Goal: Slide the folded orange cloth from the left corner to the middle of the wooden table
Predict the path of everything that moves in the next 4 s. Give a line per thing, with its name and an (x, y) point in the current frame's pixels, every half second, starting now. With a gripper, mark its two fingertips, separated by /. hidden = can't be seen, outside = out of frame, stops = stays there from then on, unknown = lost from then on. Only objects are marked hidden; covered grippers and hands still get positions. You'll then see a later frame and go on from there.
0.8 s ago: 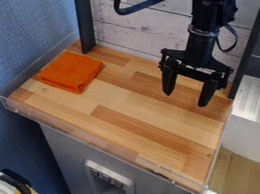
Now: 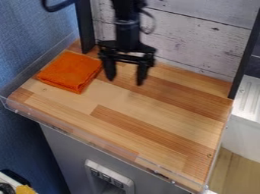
folded orange cloth: (70, 72) (70, 72) (70, 72) (70, 72) (70, 72) (70, 72) (70, 72) (95, 86) (126, 102)
black robot gripper: (111, 81)/(139, 85) (74, 70)/(101, 72) (62, 58)/(87, 60) (62, 57)/(78, 58) (70, 65)/(75, 65) (74, 74)/(78, 74) (77, 79)/(81, 79) (102, 93)/(106, 93) (132, 110)/(137, 110)

